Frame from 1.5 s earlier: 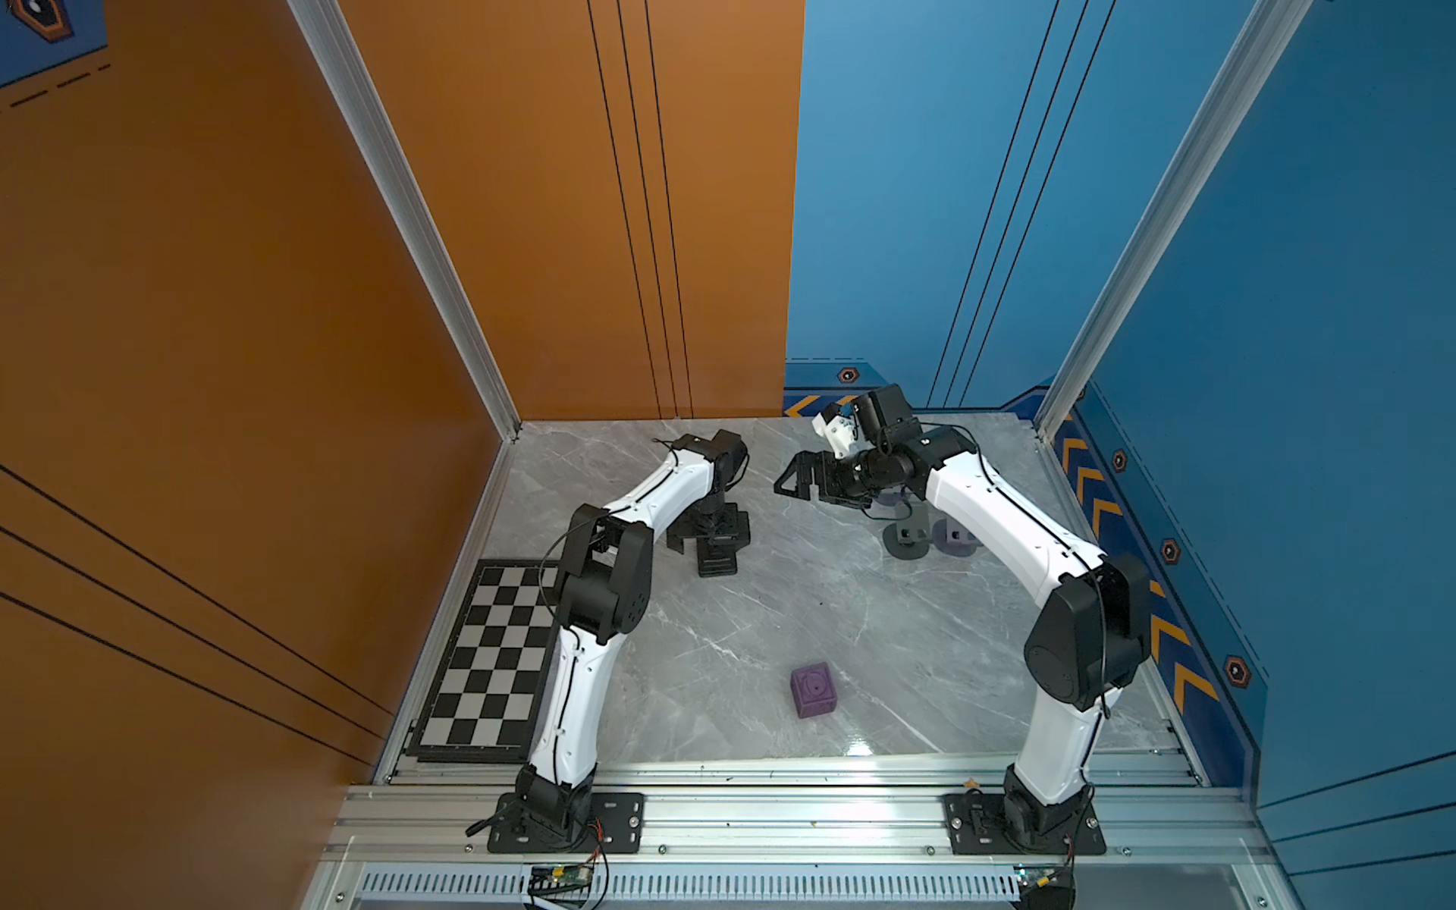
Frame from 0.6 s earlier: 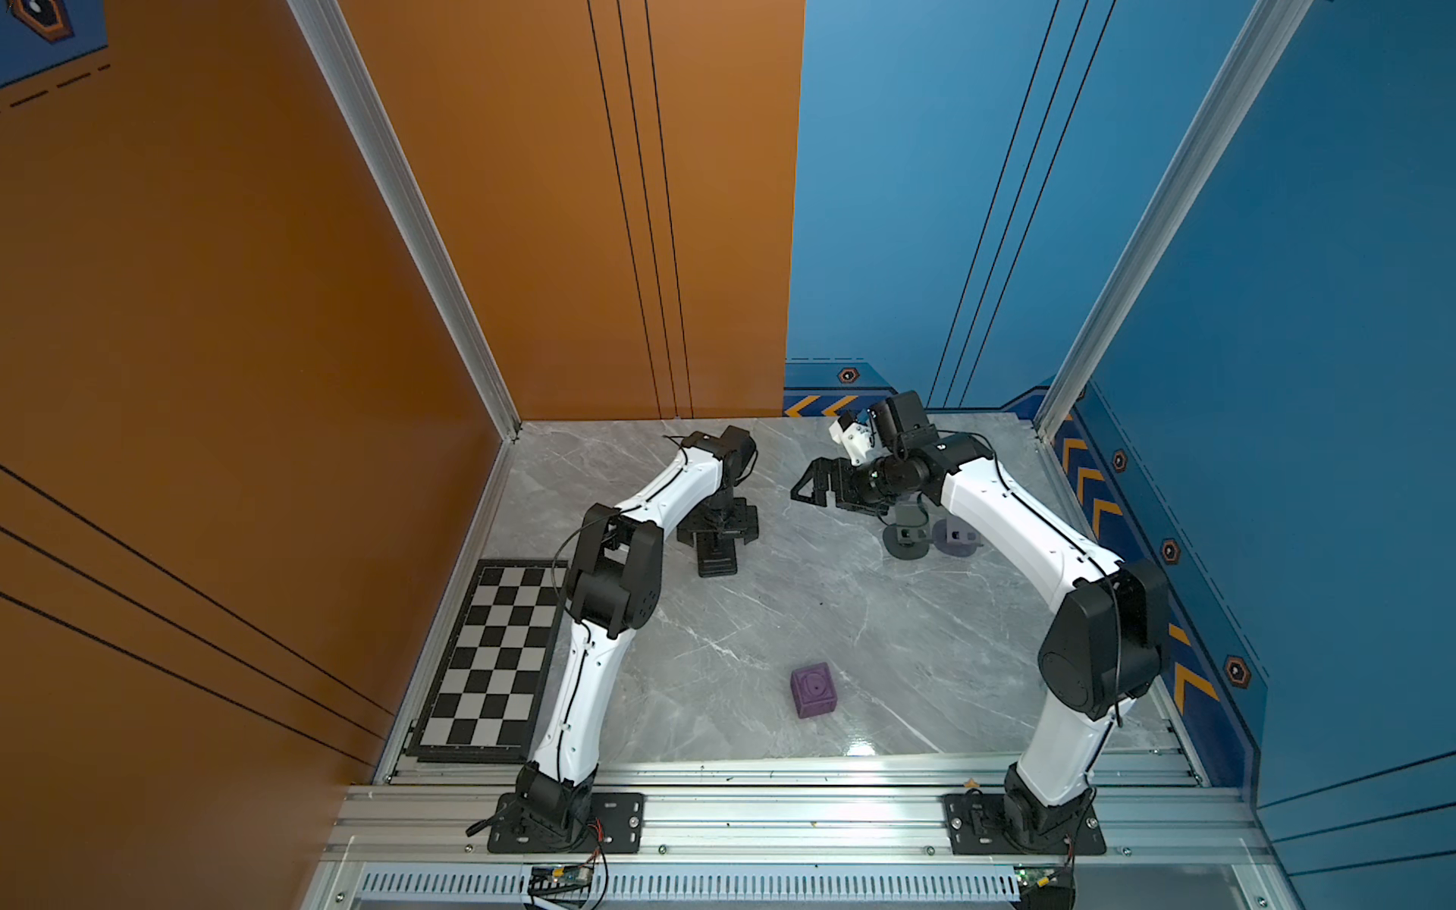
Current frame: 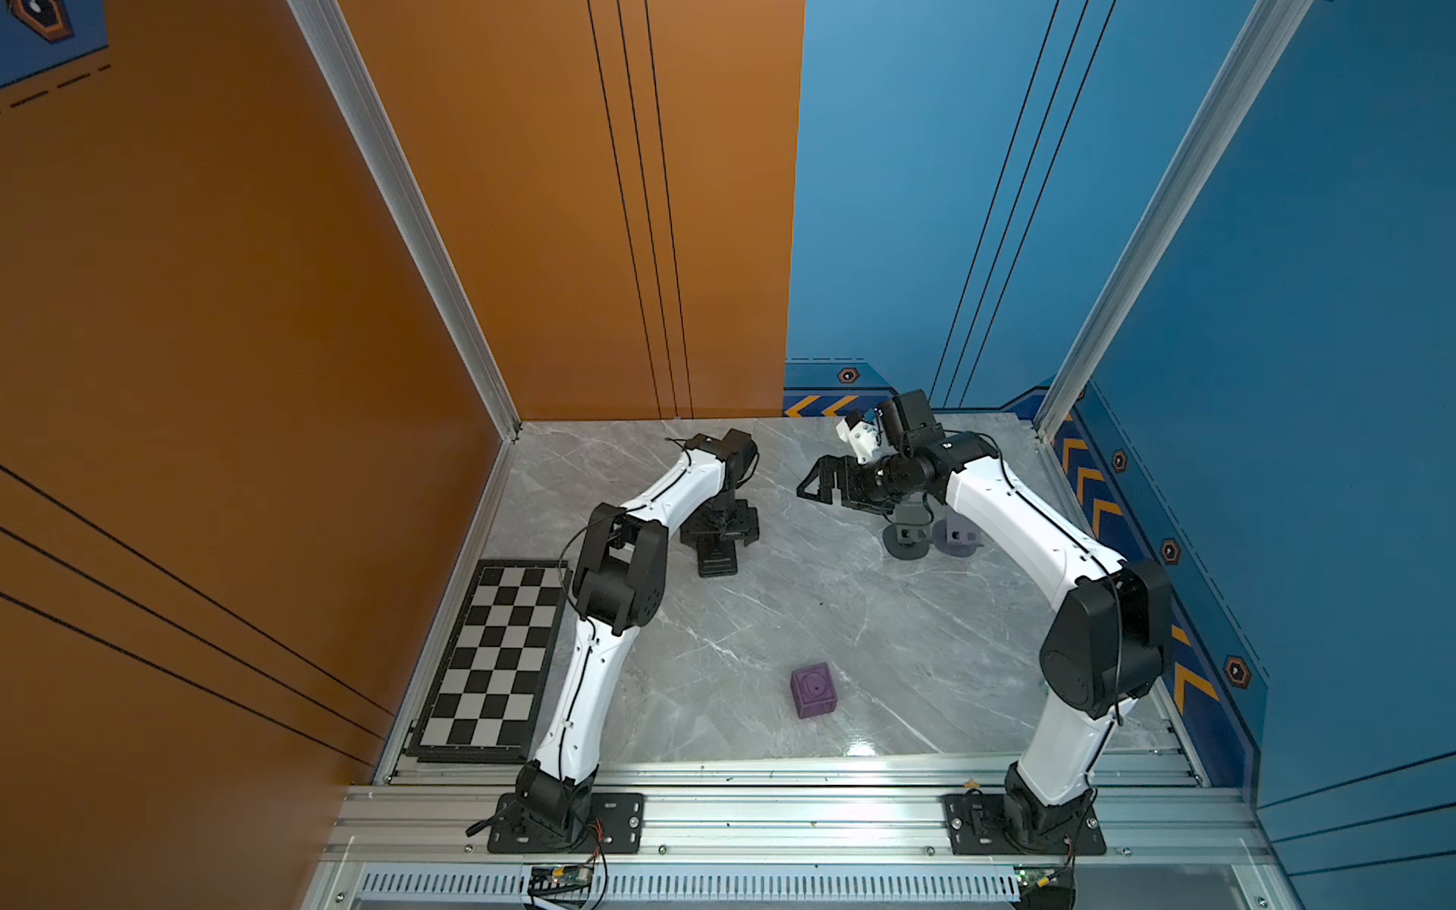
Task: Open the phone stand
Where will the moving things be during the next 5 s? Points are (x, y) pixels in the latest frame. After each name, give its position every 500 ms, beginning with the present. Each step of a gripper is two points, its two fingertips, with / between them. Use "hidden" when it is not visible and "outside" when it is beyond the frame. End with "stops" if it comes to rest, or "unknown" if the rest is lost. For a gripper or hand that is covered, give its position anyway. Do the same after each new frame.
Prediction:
black folding phone stand: (717, 553) (715, 546) (713, 538) (722, 530) (730, 520) (738, 507) (739, 506) (740, 507) (742, 502) stops
robot's left gripper: (697, 546)/(745, 544) (702, 545)/(736, 543) (693, 537)/(728, 529) (705, 532)/(736, 514) (723, 523)/(747, 497) (731, 514)/(751, 484) (732, 516)/(752, 486) (733, 515)/(753, 485) (733, 511)/(752, 480) (731, 505)/(750, 475) (729, 497)/(748, 467)
robot's right gripper: (799, 493)/(841, 503) (800, 492)/(842, 502) (789, 498)/(831, 509) (774, 508)/(815, 521) (768, 525)/(809, 536) (764, 524)/(791, 531) (761, 521)/(787, 527) (759, 517)/(784, 523) (755, 516)/(780, 523) (753, 512)/(773, 518) (753, 504)/(756, 505)

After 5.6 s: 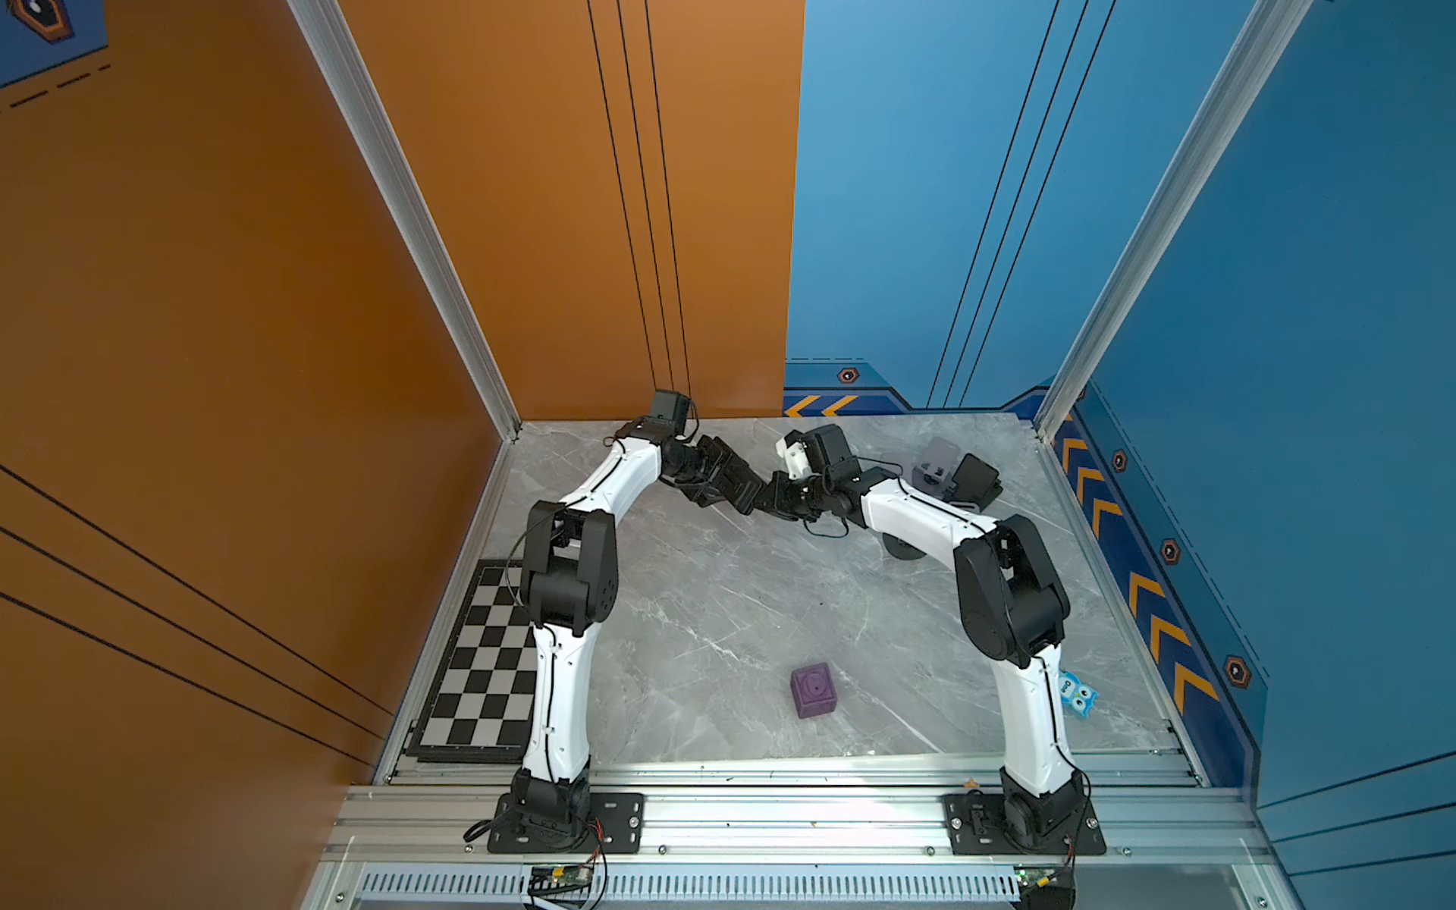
black folding phone stand: (739, 487) (742, 482) (742, 470) (742, 466) (742, 466) (742, 466) (745, 462) (763, 441) stops
robot's left gripper: (729, 495)/(748, 466) (733, 493)/(752, 463) (732, 481)/(750, 450) (731, 476)/(748, 446) (732, 475)/(749, 446) (732, 477)/(749, 447) (733, 473)/(750, 444) (762, 485)/(786, 442) (765, 497)/(791, 453) (756, 467)/(780, 422) (761, 464)/(785, 420)
robot's right gripper: (754, 502)/(757, 503) (756, 497)/(770, 501) (755, 485)/(769, 489) (754, 481)/(761, 484) (752, 480)/(764, 484) (753, 481)/(762, 484) (752, 478)/(756, 479) (772, 458)/(776, 459) stops

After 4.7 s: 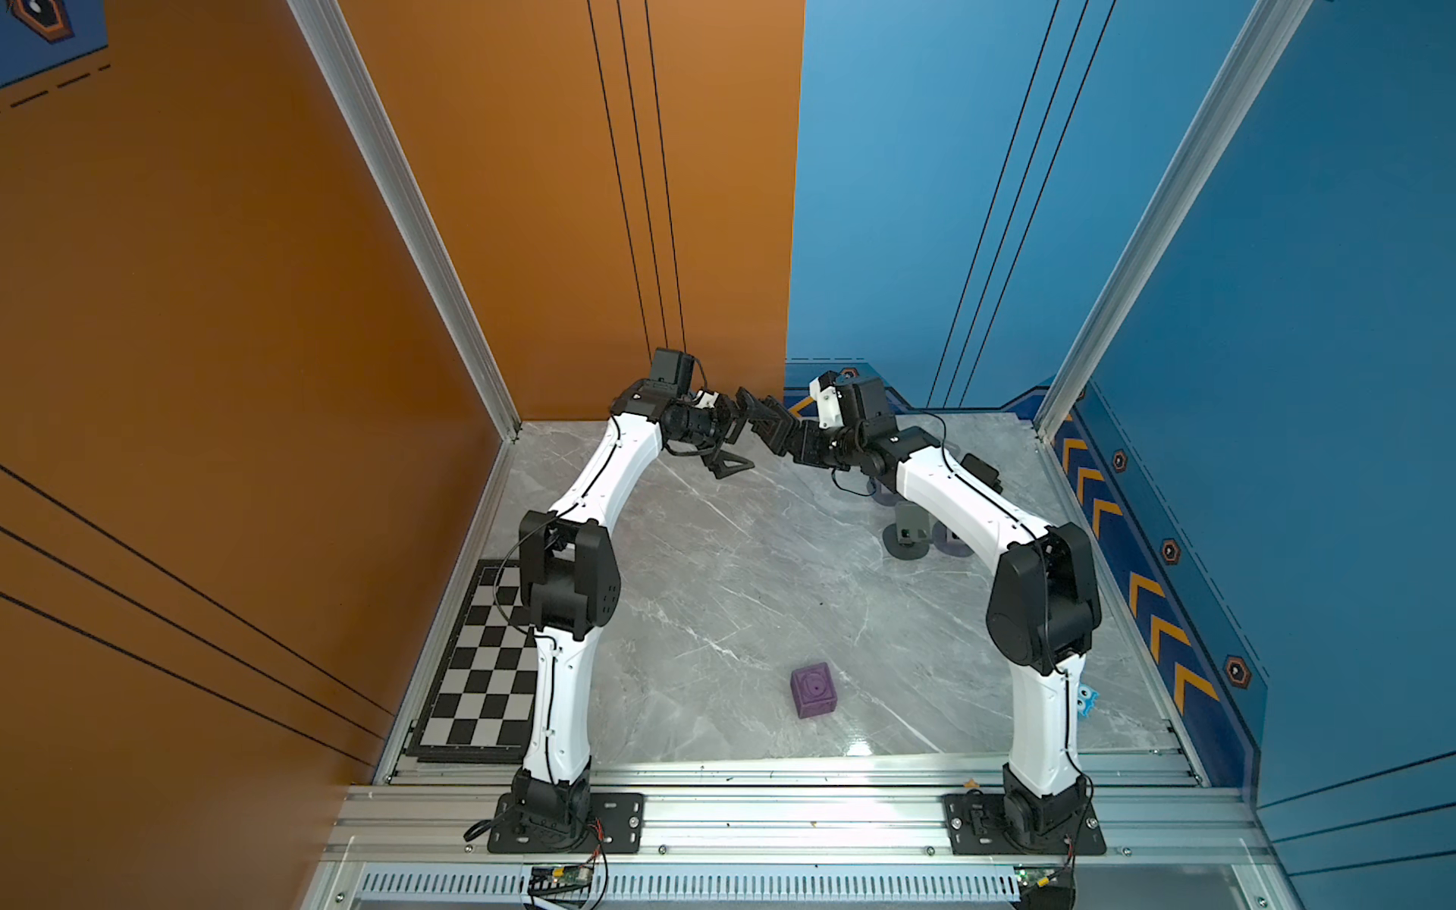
black folding phone stand: (769, 423) (762, 437) (762, 438) (762, 439) (800, 439) (773, 435) (770, 436) (768, 438) stops
robot's left gripper: (755, 463)/(779, 418) (763, 464)/(786, 421) (763, 462)/(779, 429) (761, 462)/(777, 428) (738, 455)/(751, 426) (759, 473)/(782, 427) stops
robot's right gripper: (785, 445)/(789, 445) (778, 460)/(782, 460) (779, 460)/(783, 461) (781, 458)/(785, 459) (816, 449)/(820, 450) (790, 454)/(794, 454) (784, 456)/(787, 456) stops

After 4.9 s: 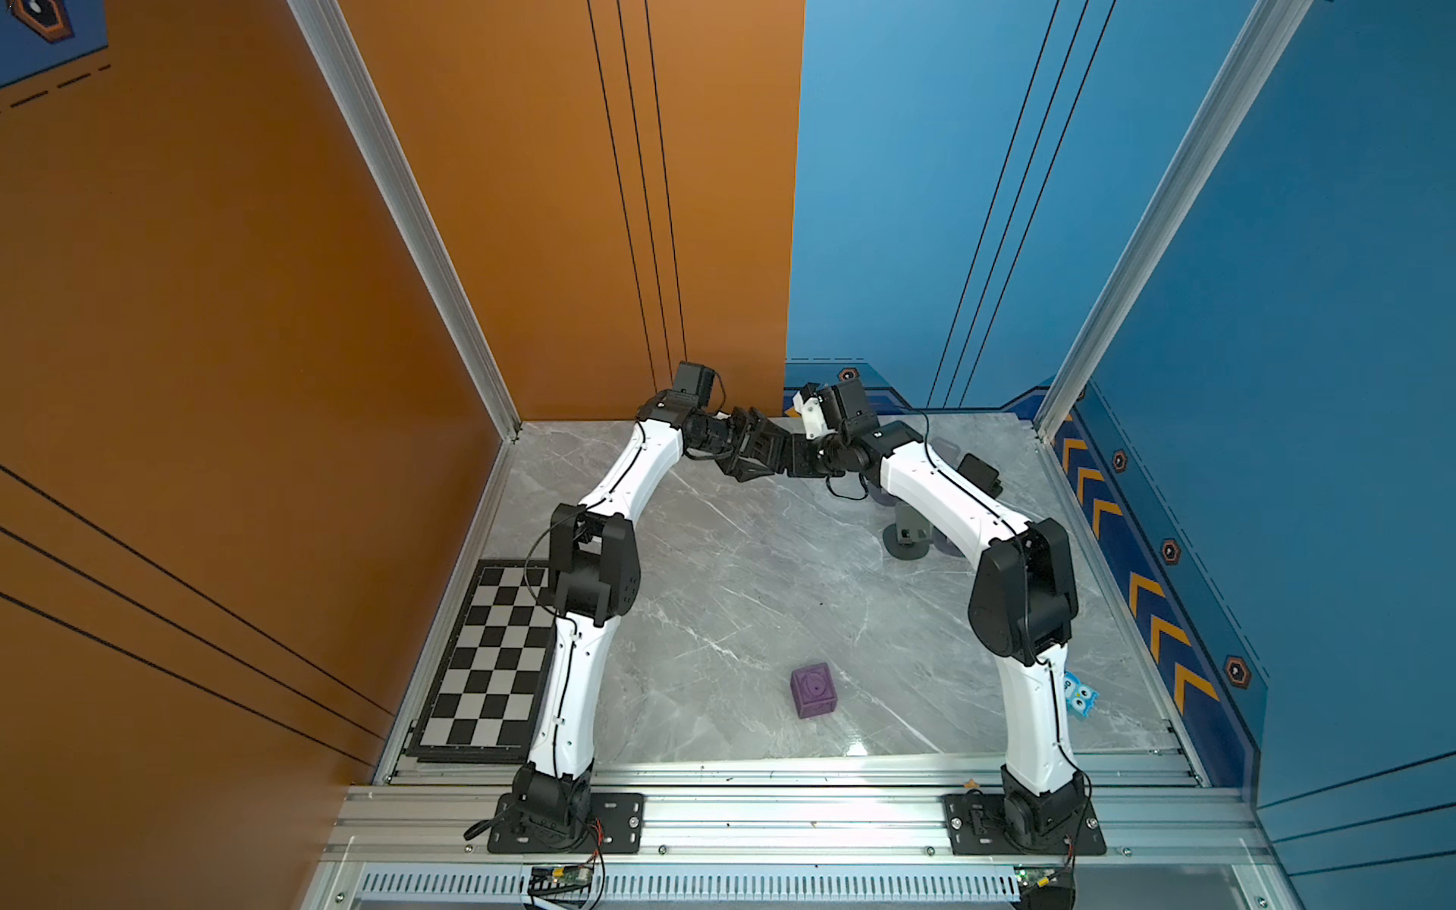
robot's left gripper: (773, 470)/(788, 435) (772, 472)/(787, 437) (768, 471)/(782, 436) (760, 470)/(774, 435) (751, 467)/(764, 432) (741, 465)/(760, 428) (741, 451)/(780, 430) (730, 439)/(764, 426) (740, 443)/(748, 440) stops
robot's right gripper: (781, 460)/(785, 460) (783, 463)/(786, 463) (781, 461)/(784, 461) (783, 459)/(786, 459) (799, 456)/(802, 457) (790, 455)/(793, 456) (788, 435)/(791, 435) (789, 436)/(793, 437) (789, 434)/(792, 435) (784, 427)/(805, 429) (783, 440)/(802, 441)

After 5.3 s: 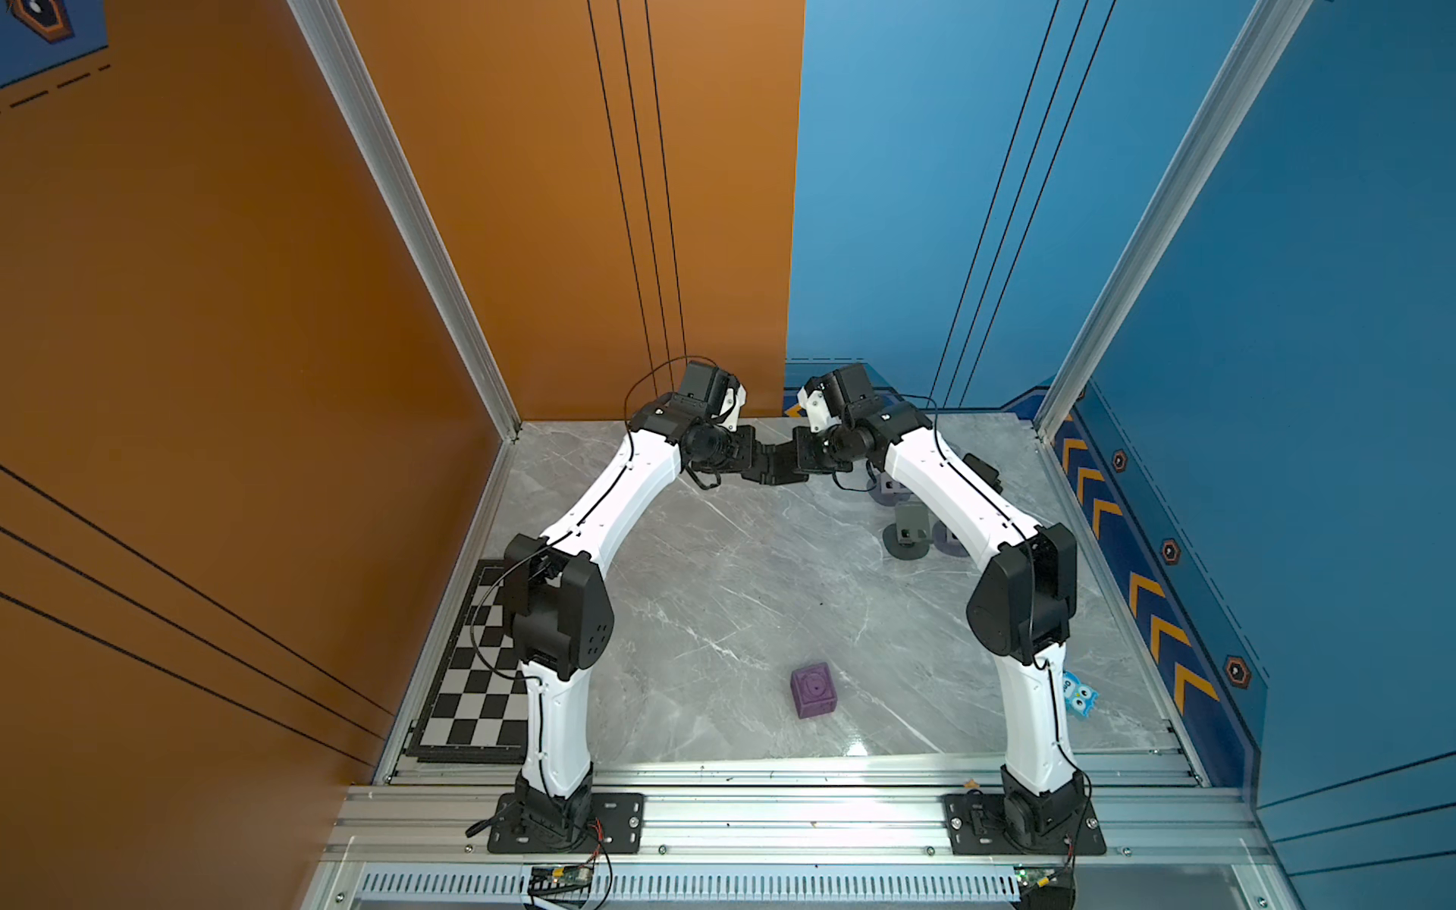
black folding phone stand: (773, 462) (769, 466) (780, 457) (776, 439) stops
robot's left gripper: (747, 458)/(756, 458) (735, 462)/(745, 461) (714, 457)/(764, 454) (710, 446)/(755, 441) (751, 444)/(781, 447) (757, 448)/(780, 449) (768, 441)/(769, 441) (774, 435)/(776, 435) (778, 439)/(780, 438) stops

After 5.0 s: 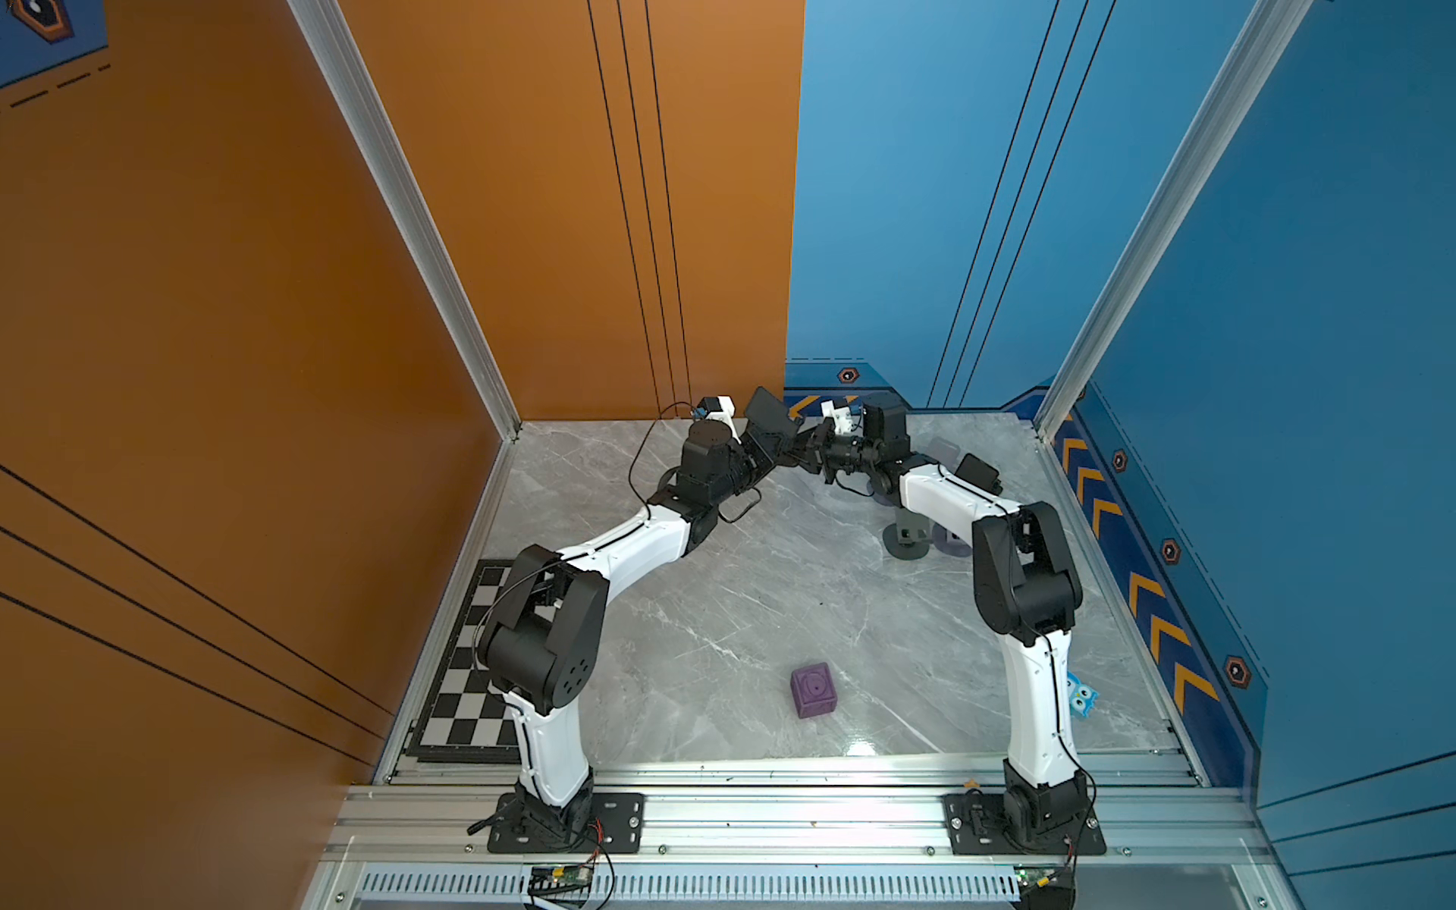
black folding phone stand: (776, 432) (787, 425) (794, 423) (818, 410) (798, 443) (789, 456) (786, 465) stops
robot's left gripper: (786, 438)/(787, 437) (785, 436)/(807, 415) (714, 442)/(748, 421) (685, 483)/(730, 463) (659, 493)/(708, 471) (647, 515)/(698, 494) (648, 532)/(698, 510) (646, 541)/(696, 520) (618, 538)/(674, 525) (584, 554)/(638, 541) (552, 563)/(608, 551)
robot's right gripper: (778, 444)/(779, 448) (793, 440)/(794, 443) (803, 438)/(804, 441) (853, 407)/(855, 410) (813, 465)/(815, 468) (807, 483)/(809, 486) (804, 491)/(813, 507) (808, 495)/(827, 526) (805, 471)/(849, 493) (950, 504)/(1005, 523) (974, 564)/(1032, 583)

